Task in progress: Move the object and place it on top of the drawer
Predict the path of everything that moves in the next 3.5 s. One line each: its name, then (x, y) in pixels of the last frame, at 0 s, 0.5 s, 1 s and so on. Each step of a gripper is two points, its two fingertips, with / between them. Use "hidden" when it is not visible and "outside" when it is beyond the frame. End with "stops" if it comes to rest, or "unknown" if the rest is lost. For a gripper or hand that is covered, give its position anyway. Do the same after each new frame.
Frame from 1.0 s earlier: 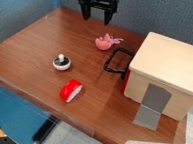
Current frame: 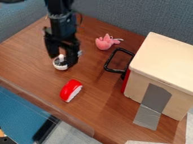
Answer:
red and white toy sushi: (71, 91) (71, 91) (72, 91) (78, 84) (98, 60) (125, 46) (147, 50) (145, 58)
black robot gripper: (53, 58)/(70, 67) (51, 80)/(68, 94) (57, 93)/(72, 109) (66, 88)/(80, 100) (88, 64)/(103, 72) (114, 50)/(131, 57) (135, 55)/(152, 62) (134, 57)/(155, 65)

